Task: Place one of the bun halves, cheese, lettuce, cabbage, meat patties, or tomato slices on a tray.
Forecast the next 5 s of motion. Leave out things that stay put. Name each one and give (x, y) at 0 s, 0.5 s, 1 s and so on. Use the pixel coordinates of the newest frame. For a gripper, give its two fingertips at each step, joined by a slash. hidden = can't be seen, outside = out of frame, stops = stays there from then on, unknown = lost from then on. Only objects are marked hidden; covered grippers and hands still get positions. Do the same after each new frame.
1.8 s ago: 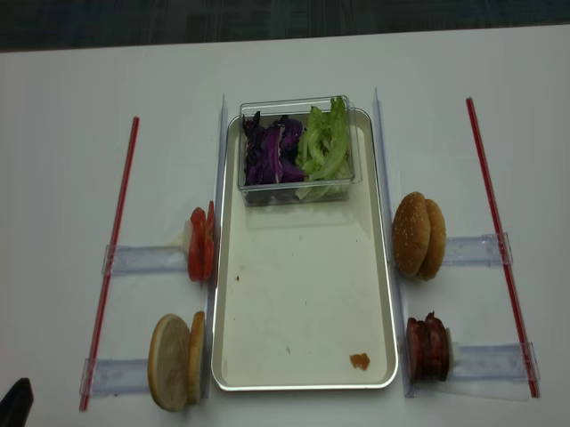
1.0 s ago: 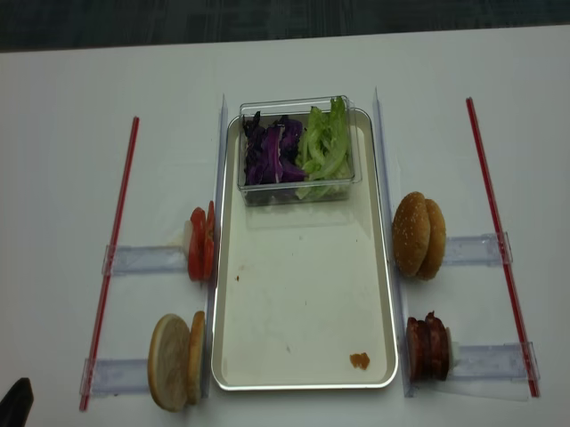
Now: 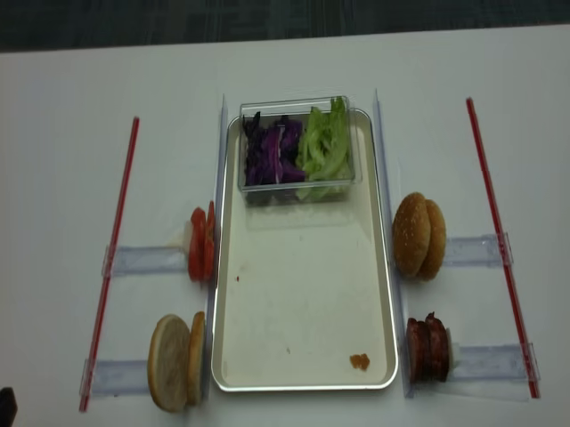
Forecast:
black robot gripper: (10, 389)/(4, 389) (20, 374)/(2, 376) (30, 360)/(1, 363) (43, 357)/(12, 355) (57, 367)/(22, 364) (76, 375)/(41, 375) (93, 379)/(56, 380) (105, 379)/(67, 381) (137, 380)/(100, 384) (174, 360)/(137, 362) (200, 341)/(162, 342)

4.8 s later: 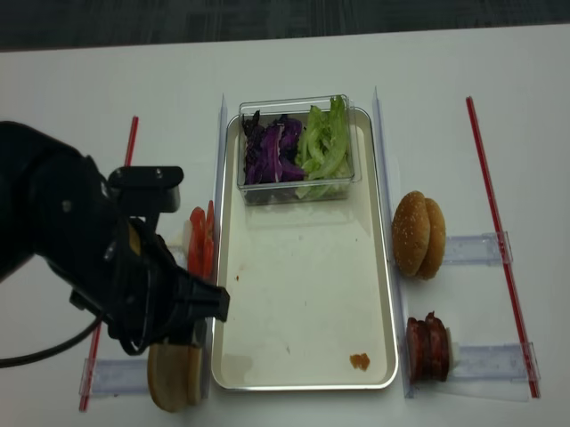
plain bun half: (195, 358) (195, 358) (195, 358) (193, 359) (189, 361) (189, 352) (197, 337) (208, 314) (226, 294) (258, 285) (287, 280)
black robot gripper: (198, 341)/(160, 342) (204, 343)/(166, 343) (210, 345)/(173, 344) (205, 348)/(179, 346) (196, 349)/(184, 348) (196, 340)/(186, 338) (203, 324)/(192, 322) (212, 301)/(202, 299) (228, 281)/(218, 281) (254, 269)/(245, 273) (278, 262)/(270, 269)

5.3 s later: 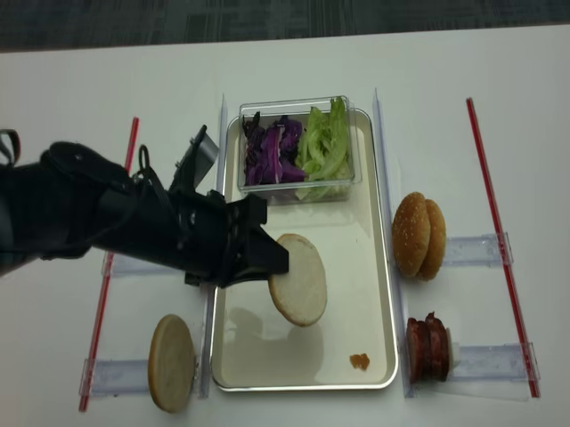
plain bun half: (297, 280) (303, 287) (305, 289) (308, 292) (308, 297) (305, 303) (303, 307) (315, 309) stops
black robot gripper: (288, 262)/(281, 270) (292, 270)/(285, 279) (295, 273)/(288, 282) (297, 276)/(289, 285) (297, 281)/(289, 290) (296, 287)/(288, 296) (296, 289)/(285, 300) (302, 284)/(279, 304) (296, 294)/(271, 311) (291, 303)/(264, 318) (286, 313)/(257, 326)

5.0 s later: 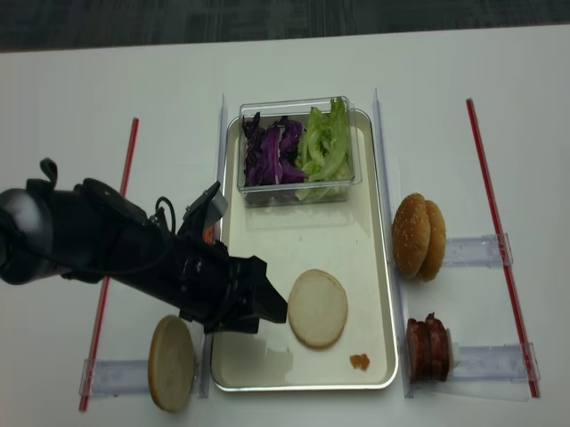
black robot gripper: (286, 313)/(257, 326) (280, 293)/(250, 303) (270, 283)/(236, 289) (251, 280)/(214, 281) (230, 262)/(190, 260) (206, 241)/(163, 237) (175, 236)/(132, 229) (149, 227)/(107, 222) (124, 228)/(83, 225) (101, 237)/(58, 237) (72, 206)/(26, 206)

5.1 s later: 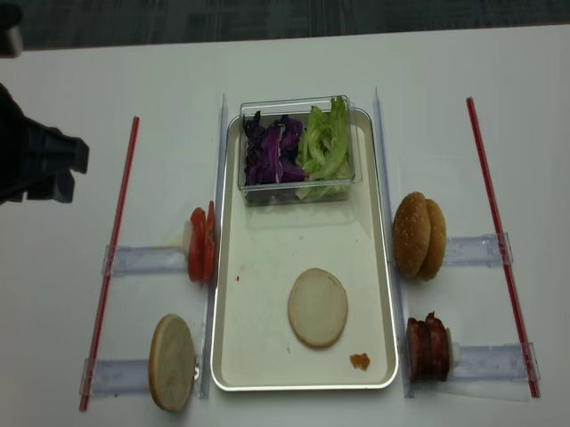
black robot gripper: (65, 198)/(18, 198) (49, 261)/(12, 270) (37, 317)/(2, 320) (40, 355)/(6, 348) (42, 385)/(12, 380) (37, 372)/(1, 385) (23, 368)/(14, 370) (11, 374)/(6, 375) (18, 377)/(13, 378) (24, 380)/(19, 380) (26, 380)/(20, 380)

